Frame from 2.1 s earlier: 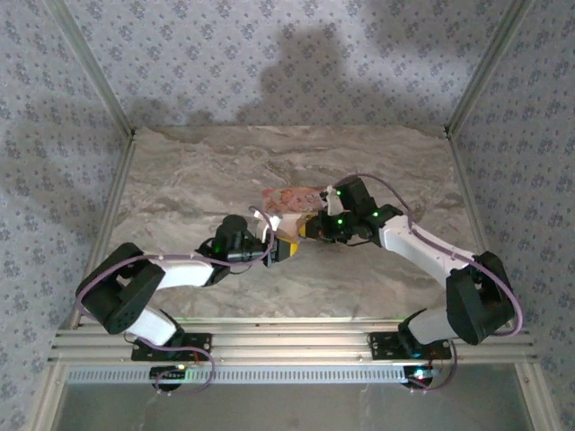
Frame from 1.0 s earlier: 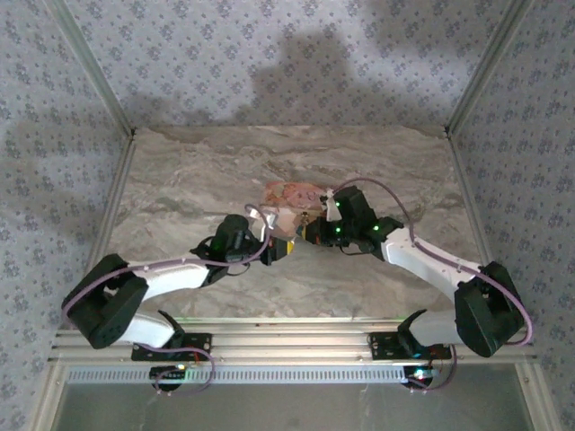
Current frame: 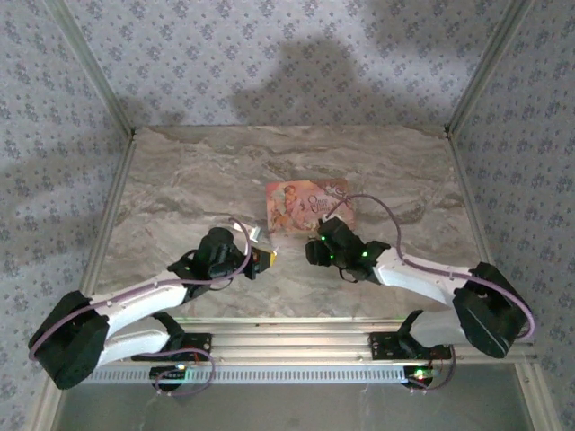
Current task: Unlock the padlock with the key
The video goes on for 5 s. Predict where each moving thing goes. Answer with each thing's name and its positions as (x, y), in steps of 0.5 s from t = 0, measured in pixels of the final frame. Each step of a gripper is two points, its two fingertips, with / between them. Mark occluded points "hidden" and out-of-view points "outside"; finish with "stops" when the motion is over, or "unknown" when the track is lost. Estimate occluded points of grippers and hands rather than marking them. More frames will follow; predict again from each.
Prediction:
pink storybook box: (310, 207) (310, 207) (309, 206) (308, 204) (303, 210) (295, 213) stops
small silver key: (276, 250) (274, 251) (273, 253) (272, 255) (278, 254) (283, 255) (285, 252) (286, 248) (287, 244) stops
robot's left gripper: (273, 256)/(273, 256) (271, 258)/(271, 258) (270, 259)/(270, 259) (268, 261)/(268, 261) (274, 259)/(274, 259) (280, 261)/(280, 261) (282, 258)/(282, 258) (284, 249)/(284, 249) stops
robot's right gripper: (311, 249)/(326, 247) (304, 244)/(320, 242) (302, 242)/(316, 241) (308, 240)/(313, 239) (298, 244)/(303, 244) (292, 243)/(296, 243) (291, 237)/(295, 238) stops

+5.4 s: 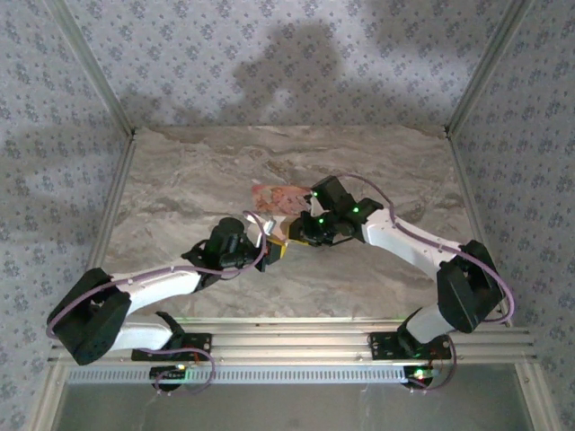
small silver key: (287, 242) (288, 242) (289, 242) (291, 242) (292, 242) (293, 241) (293, 249) (290, 260) stops
robot's left gripper: (284, 247)/(284, 247) (285, 244)/(285, 244) (287, 247)/(287, 247) (287, 247)/(287, 247) (288, 246)/(288, 246) (292, 243)/(292, 243) (291, 252)/(291, 252) (289, 262)/(289, 262) stops
robot's right gripper: (289, 238)/(293, 240) (291, 236)/(295, 238) (292, 237)/(296, 238) (293, 237)/(297, 239) (293, 237)/(297, 239) (293, 237)/(297, 239) (293, 246)/(297, 248) (290, 254)/(296, 256) (287, 256)/(302, 259) (292, 255)/(305, 259) (292, 255)/(295, 256)

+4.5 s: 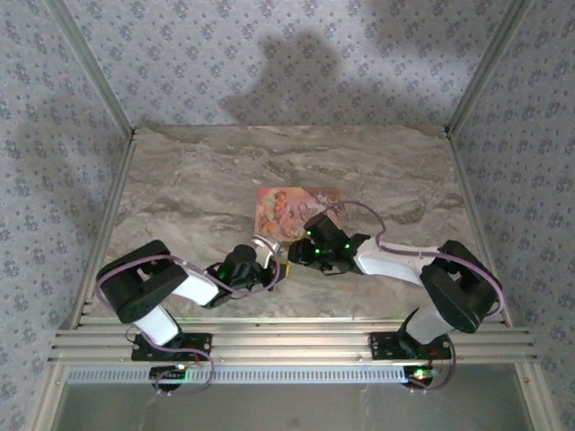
robot's left gripper: (288, 266)/(288, 266) (287, 265)/(287, 265) (287, 264)/(287, 264) (287, 261)/(287, 261) (290, 261)/(290, 261) (291, 262)/(291, 262) (291, 262)/(291, 262) (292, 264)/(292, 264) (289, 262)/(289, 262) (284, 262)/(285, 263) (278, 256)/(285, 260)
robot's right gripper: (292, 255)/(305, 259) (292, 255)/(295, 256) (293, 255)/(295, 255) (299, 256)/(299, 256) (299, 247)/(311, 252) (297, 248)/(309, 254) (294, 248)/(306, 254) (295, 250)/(299, 252) (291, 249)/(295, 252) stops

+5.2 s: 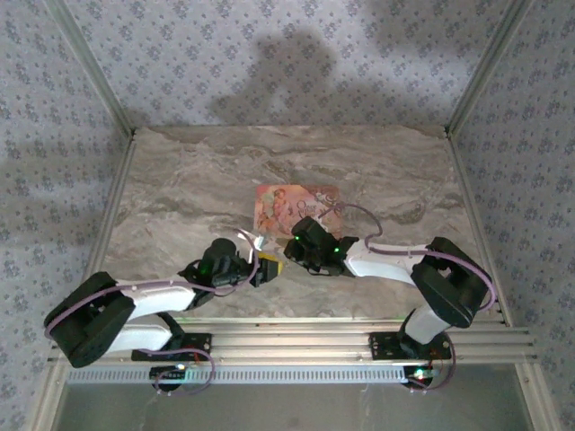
robot's left gripper: (275, 260)/(281, 264) (280, 264)/(285, 265) (287, 261)/(287, 261) (287, 259)/(287, 259) (285, 258)/(285, 258) (283, 253)/(283, 253) (275, 253)/(282, 254) (280, 260)/(285, 262) (284, 257)/(287, 257) stops

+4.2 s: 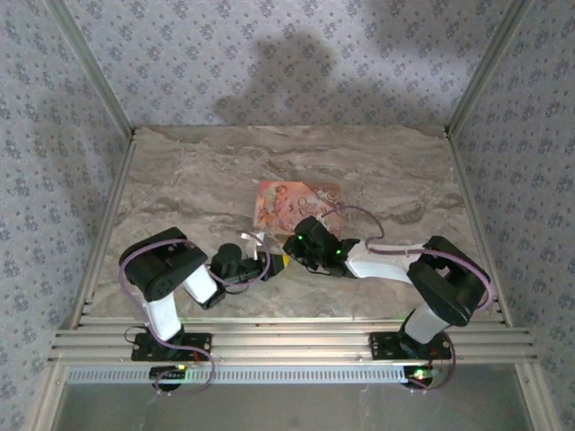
robot's right gripper: (287, 246)/(291, 249) (288, 246)/(292, 250) (286, 243)/(297, 251) (292, 246)/(294, 248) (292, 246)/(294, 248) (293, 245)/(296, 247) (293, 249)/(296, 251) (284, 247)/(299, 256) (291, 248)/(305, 257) (291, 248)/(300, 254) (293, 249)/(298, 252)

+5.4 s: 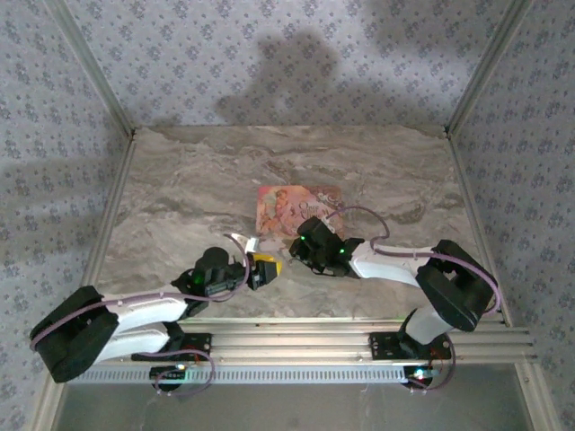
small silver key: (290, 260) (291, 260) (292, 260) (293, 260) (293, 259) (294, 258) (295, 259) (295, 260) (296, 261) (300, 261) (302, 262)
robot's left gripper: (273, 260)/(280, 263) (282, 265)/(288, 268) (287, 262)/(292, 264) (291, 262)/(291, 262) (292, 258)/(292, 258) (294, 261)/(294, 261) (294, 263)/(294, 263) (293, 263)/(293, 263) (293, 265)/(293, 265) (291, 258)/(296, 263) (281, 254)/(289, 261)
robot's right gripper: (295, 249)/(299, 252) (294, 250)/(298, 252) (294, 249)/(298, 252) (295, 249)/(299, 252) (294, 248)/(298, 251) (296, 249)/(300, 252) (290, 250)/(301, 259) (294, 254)/(302, 259) (298, 256)/(299, 257) (304, 256)/(305, 257) (308, 254)/(309, 255)

